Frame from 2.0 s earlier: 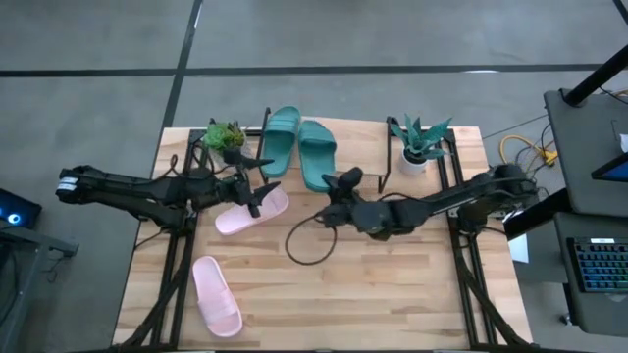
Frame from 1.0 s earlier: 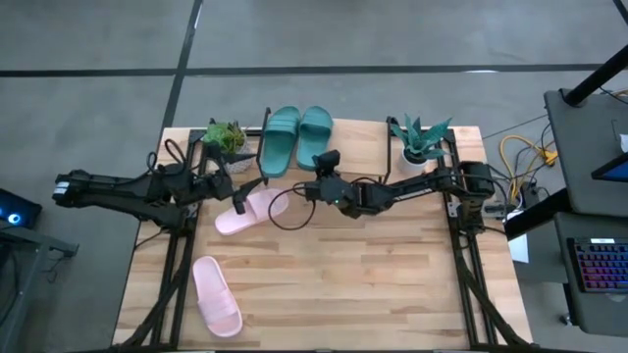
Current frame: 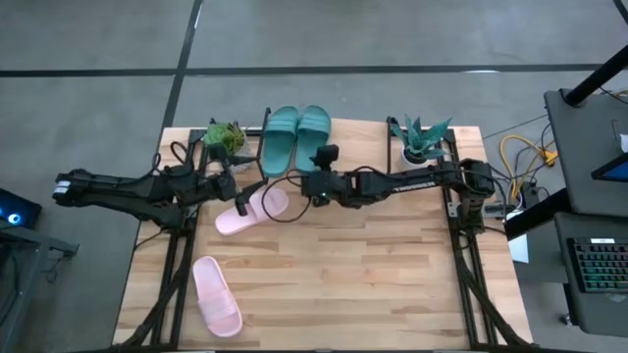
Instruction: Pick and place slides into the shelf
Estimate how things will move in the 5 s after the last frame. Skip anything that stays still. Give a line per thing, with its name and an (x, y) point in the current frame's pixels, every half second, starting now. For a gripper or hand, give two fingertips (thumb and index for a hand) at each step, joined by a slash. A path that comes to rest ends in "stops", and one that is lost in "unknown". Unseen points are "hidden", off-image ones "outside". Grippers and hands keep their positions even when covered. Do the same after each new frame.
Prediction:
pink slide: (252, 211) (252, 211) (252, 211) (252, 211) (252, 211) (252, 211) (254, 210) (266, 217) (281, 227) (292, 233) (293, 233)
robot's left gripper: (260, 157)/(267, 177) (260, 159)/(267, 178) (259, 168)/(263, 188) (262, 189)/(262, 204) (258, 209)/(255, 220) (259, 199)/(256, 209) (265, 203)/(264, 207) (271, 206)/(271, 206) (282, 220)/(282, 220) (291, 225)/(291, 225) (290, 226)/(290, 226)
robot's right gripper: (309, 172)/(310, 158) (303, 184)/(305, 165) (302, 193)/(305, 173) (326, 196)/(330, 177) (339, 196)/(343, 177) (343, 195)/(348, 177) (342, 195)/(347, 176) (341, 206)/(343, 187) (341, 240)/(336, 221) (328, 244)/(321, 227) (322, 240)/(316, 225)

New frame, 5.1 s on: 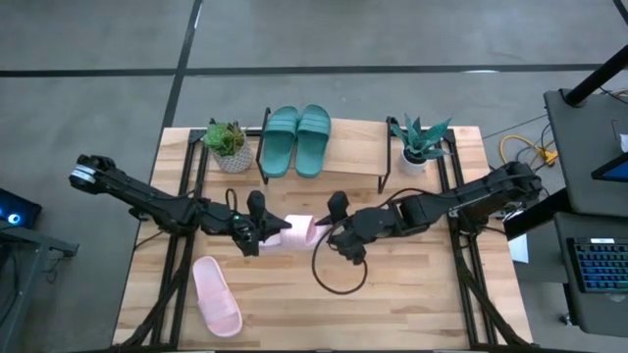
pink slide: (292, 233) (292, 232) (300, 198) (311, 171) (319, 144) (333, 143) (347, 148) (349, 147) (342, 157) (339, 163) (337, 165)
robot's left gripper: (290, 226)/(290, 226) (290, 224)/(290, 224) (269, 177)/(275, 192) (254, 163)/(265, 181) (256, 164)/(266, 182) (250, 159)/(262, 175) (250, 160)/(262, 176) (283, 170)/(288, 187) (311, 154)/(311, 172) (322, 150)/(320, 167) (322, 153)/(321, 161)
robot's right gripper: (322, 239)/(316, 225) (321, 234)/(321, 232) (325, 208)/(325, 207) (335, 183)/(336, 182) (327, 185)/(327, 184) (348, 168)/(349, 167) (356, 174)/(357, 174) (360, 173)/(361, 172) (355, 186)/(356, 185) (353, 193)/(353, 192) (352, 193)/(352, 192)

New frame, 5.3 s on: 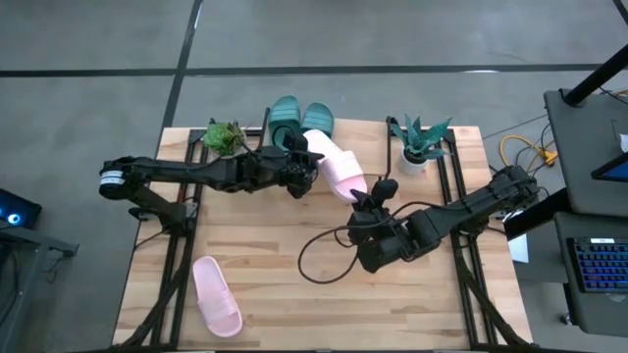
pink slide: (337, 166) (335, 173) (335, 178) (336, 181) (342, 174) (358, 155) (369, 143) stops
robot's left gripper: (322, 155)/(322, 158) (320, 161)/(319, 164) (325, 170)/(325, 173) (327, 176)/(326, 179) (311, 153)/(311, 173) (275, 148)/(280, 177) (267, 146)/(274, 175) (273, 150)/(280, 178) (273, 150)/(279, 178) (271, 148)/(278, 176) (268, 148)/(275, 174)
robot's right gripper: (350, 194)/(351, 191) (348, 209)/(351, 201) (346, 207)/(348, 198) (348, 196)/(349, 192) (353, 175)/(353, 175) (365, 148)/(365, 148) (374, 146)/(374, 146) (371, 149)/(371, 149) (367, 158)/(370, 152) (359, 161)/(365, 149) (319, 169)/(323, 155)

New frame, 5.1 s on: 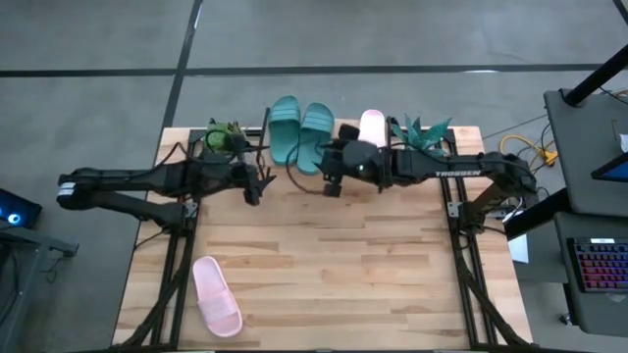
human hand: outside outside (236, 351)/(242, 338) (238, 351)/(242, 335) (236, 351)/(241, 339) outside outside (226, 351)/(231, 342) outside outside (270, 351)/(275, 344)
robot's left gripper: (270, 146)/(276, 172) (274, 112)/(280, 135) (286, 105)/(288, 123) (282, 106)/(282, 119) (281, 114)/(281, 114) (279, 120)/(279, 120) (275, 119)/(275, 122) (275, 110)/(276, 129) (284, 116)/(285, 140) (300, 118)/(299, 141) (308, 114)/(308, 136)
robot's right gripper: (314, 162)/(318, 149) (312, 161)/(315, 149) (317, 162)/(319, 151) (318, 163)/(320, 153) (319, 161)/(321, 153) (321, 159)/(323, 150) (321, 159)/(323, 151) (322, 159)/(323, 151) (323, 160)/(324, 152) (328, 155)/(330, 148) (331, 153)/(333, 147)

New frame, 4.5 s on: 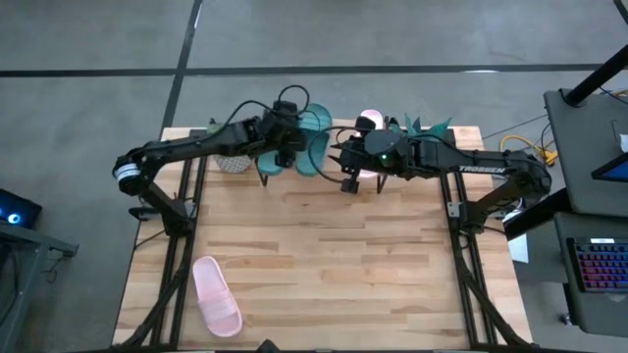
robot's left gripper: (300, 118)/(299, 141) (308, 114)/(308, 136) (310, 110)/(310, 125) (309, 114)/(309, 116) (305, 110)/(305, 110) (302, 109)/(303, 111) (301, 106)/(303, 122) (302, 109)/(304, 129) (311, 119)/(312, 140) (293, 115)/(297, 138) (261, 164)/(266, 188)

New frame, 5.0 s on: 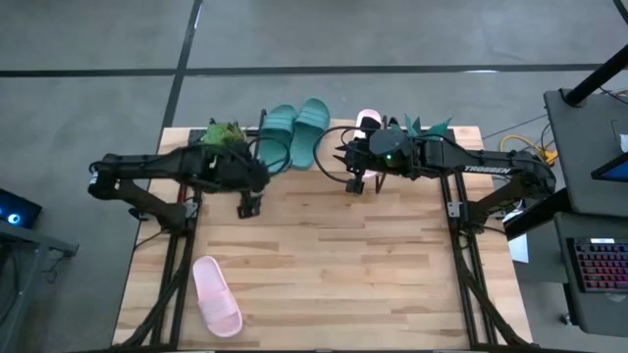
pink slide: (217, 297) (217, 297) (217, 297) (217, 297) (217, 298) (218, 302) (219, 300) (230, 290) (245, 269) (247, 266) (251, 271)
robot's left gripper: (260, 168)/(264, 192) (230, 216)/(238, 237) (220, 276)/(232, 293) (220, 293)/(231, 311) (221, 299)/(230, 316) (219, 303)/(224, 313) (218, 310)/(220, 314) (228, 302)/(228, 302) (237, 275)/(237, 275) (239, 268)/(239, 268) (243, 277)/(243, 277)
robot's right gripper: (334, 155)/(335, 150) (336, 157)/(337, 152) (339, 161)/(340, 156) (339, 161)/(340, 156) (339, 161)/(340, 156) (339, 161)/(340, 156) (339, 160)/(340, 156) (340, 158)/(341, 154) (337, 187)/(336, 182) (325, 243)/(323, 240) (300, 266)/(292, 261)

